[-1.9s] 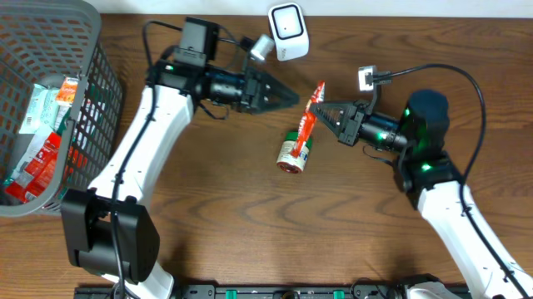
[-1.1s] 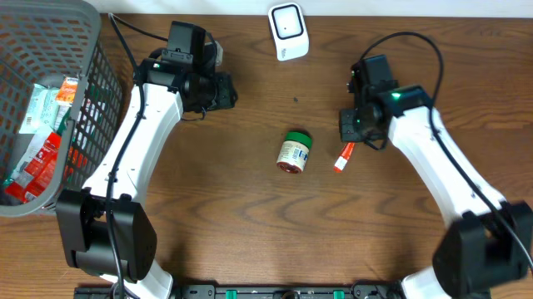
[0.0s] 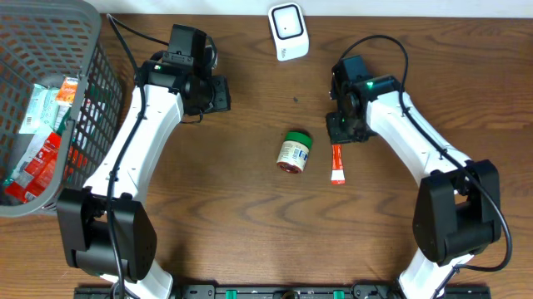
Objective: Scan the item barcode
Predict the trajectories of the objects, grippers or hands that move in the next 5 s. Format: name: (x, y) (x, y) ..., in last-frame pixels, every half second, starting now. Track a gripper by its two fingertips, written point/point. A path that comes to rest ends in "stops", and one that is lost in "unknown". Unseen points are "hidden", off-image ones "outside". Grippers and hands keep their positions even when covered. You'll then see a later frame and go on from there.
robot's left gripper: (212, 102)/(229, 99) (212, 102)/(229, 100) (211, 102)/(229, 100) (212, 102)/(229, 100) (211, 102)/(229, 100) (211, 103)/(229, 100) (211, 103)/(229, 100) (211, 104)/(229, 102) (214, 110)/(232, 108) (232, 119)/(253, 120) (75, 61)/(107, 42)
robot's right gripper: (342, 137)/(342, 137) (336, 148)/(337, 148) (339, 133)/(339, 133) (337, 136)/(337, 136) (338, 137)/(338, 137) (332, 146)/(332, 146) (339, 155)/(340, 155) (339, 170)/(342, 170) (343, 142)/(374, 144) (354, 145)/(391, 151) (354, 145)/(391, 151)

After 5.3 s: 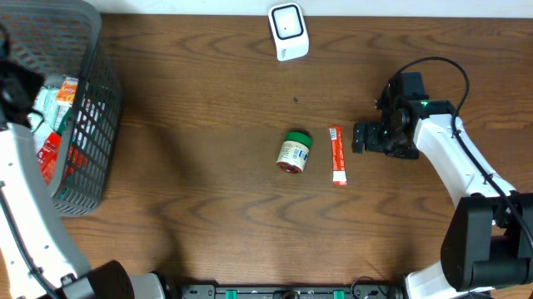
red snack bag: (37, 167) (37, 167) (37, 167) (37, 167) (37, 167) (37, 167) (38, 167) (40, 169) (68, 136) (97, 104) (182, 136)
robot's left gripper: (1, 120)/(17, 87) (32, 160)/(32, 127) (52, 167)/(46, 139) (58, 174)/(49, 149) (58, 177)/(47, 153) (64, 182)/(51, 155) (62, 176)/(55, 161) (57, 169)/(55, 164) outside (124, 110)/(128, 106) (221, 142)/(225, 141)

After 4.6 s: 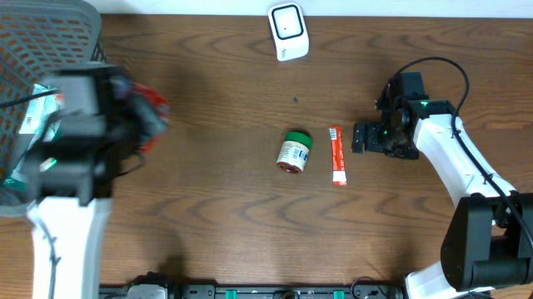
red snack bag: (136, 115) (194, 141) (239, 161) (238, 160) (240, 161) (240, 161) (242, 164) (245, 170) stops
robot's left gripper: (155, 118)/(159, 116) (229, 148)/(234, 147) (223, 150)/(252, 152) (236, 140)/(238, 140) (230, 172)/(233, 172) (230, 156)/(231, 156) (239, 160)/(241, 160) (232, 170)/(241, 169) (245, 164)/(253, 164) (245, 176)/(252, 177) (220, 121)/(226, 120)

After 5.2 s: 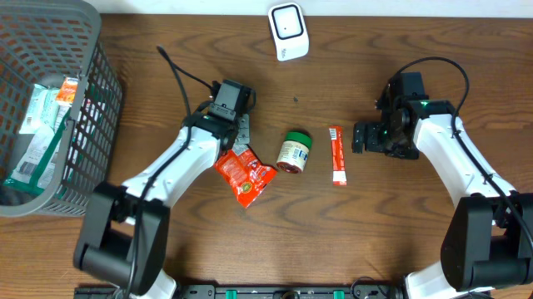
red snack bag: (244, 172) (244, 171) (244, 170) (245, 168) (245, 156) (244, 144) (241, 142) (243, 142) (251, 143) (258, 145) (260, 145)
robot's left gripper: (227, 126)/(233, 126) (225, 147)/(231, 148) (198, 191)/(203, 191) (220, 196)/(221, 196) (246, 173)/(248, 172) (247, 146)/(250, 146) (197, 120)/(200, 119) (214, 147)/(217, 147) (226, 143)/(229, 142) (236, 144)/(240, 144) (194, 87)/(215, 84)

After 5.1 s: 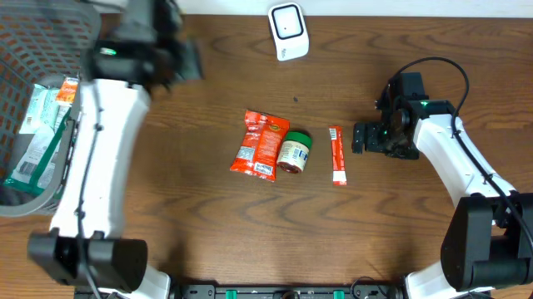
small orange packet: (67, 91) (67, 91) (67, 91) (67, 91) hidden hidden hidden (68, 61) (213, 85) (287, 107) (293, 111)
robot's left gripper: (163, 62)/(192, 56) (22, 57)/(50, 34) (32, 86)/(55, 66) (48, 96)/(79, 79) (68, 99)/(89, 91) (72, 99)/(87, 93) (41, 75)/(57, 66) (65, 77)/(81, 65) (215, 96)/(232, 94) (270, 114)/(287, 115) (276, 116)/(293, 116)
robot's right gripper: (354, 146)/(391, 151) (354, 146)/(391, 151) (354, 146)/(391, 151) (354, 146)/(391, 151) (354, 146)/(391, 151) (354, 146)/(391, 151) (354, 146)/(391, 151) (354, 146)/(391, 151) (354, 146)/(391, 151) (351, 138)/(387, 144) (336, 107)/(344, 116)

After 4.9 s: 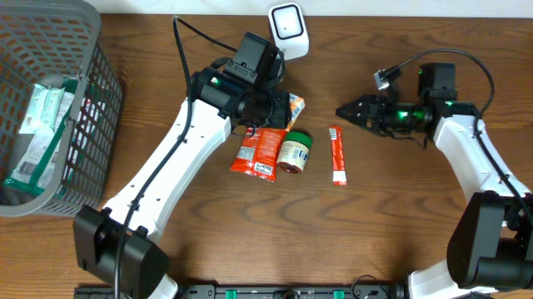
small orange packet: (292, 111) (297, 111) (299, 110) (299, 109) (298, 108) (304, 121) (339, 132) (357, 140) (356, 149) stops
robot's left gripper: (274, 115)/(291, 116) (281, 115)/(297, 116) (281, 114)/(298, 115) (281, 113)/(299, 114) (280, 111)/(297, 112) (264, 107)/(294, 110) (212, 98)/(243, 96) (185, 100)/(222, 94) stops
robot's right gripper: (338, 111)/(348, 118) (312, 95)/(317, 104) (294, 98)/(299, 106) (295, 95)/(299, 101) (290, 100)/(294, 104) (297, 109)/(300, 111) (350, 118)/(353, 119) (351, 132)/(357, 132) (351, 145)/(358, 144) (346, 146)/(363, 142) (341, 147)/(368, 141)

